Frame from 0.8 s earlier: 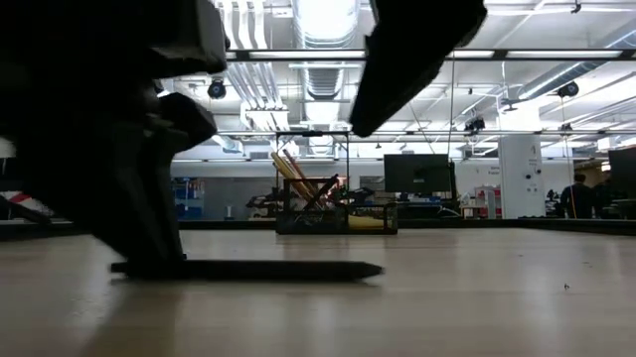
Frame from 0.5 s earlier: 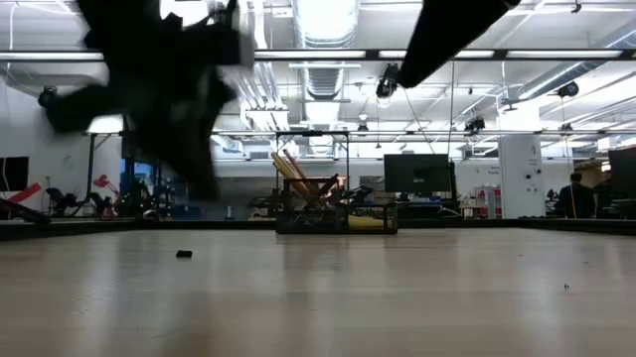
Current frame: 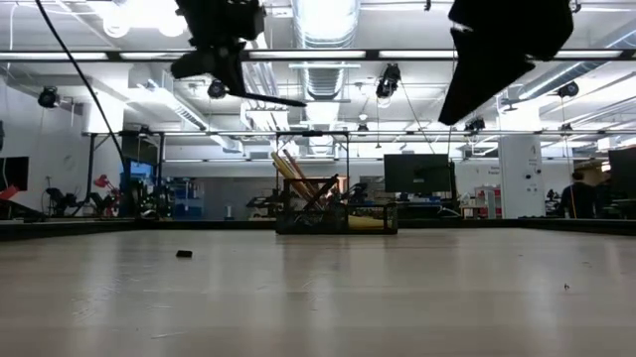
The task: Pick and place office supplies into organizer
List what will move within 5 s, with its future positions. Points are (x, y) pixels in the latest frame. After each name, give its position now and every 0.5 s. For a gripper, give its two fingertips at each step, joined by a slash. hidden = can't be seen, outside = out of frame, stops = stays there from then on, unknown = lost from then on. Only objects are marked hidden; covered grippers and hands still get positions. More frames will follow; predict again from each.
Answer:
black pen: (266, 98) (297, 134) (304, 160) (307, 181) (309, 202) stops
robot's left gripper: (241, 92)/(241, 92) (278, 112)/(278, 112) (291, 137)/(291, 137) (311, 165)/(307, 168) (288, 112)/(279, 127) outside (188, 31)/(185, 5) (170, 47)/(160, 26) (158, 57)/(147, 35) (164, 86)/(155, 65) (167, 101)/(159, 81)
robot's right gripper: (442, 120)/(449, 111) (435, 133)/(447, 124) (435, 133)/(444, 123) (441, 144)/(450, 132) (435, 149)/(442, 138) (415, 57)/(417, 68) (481, 62)/(488, 77) (484, 28)/(480, 48) (497, 67)/(491, 86) (499, 120)/(497, 134) (506, 92)/(500, 110)

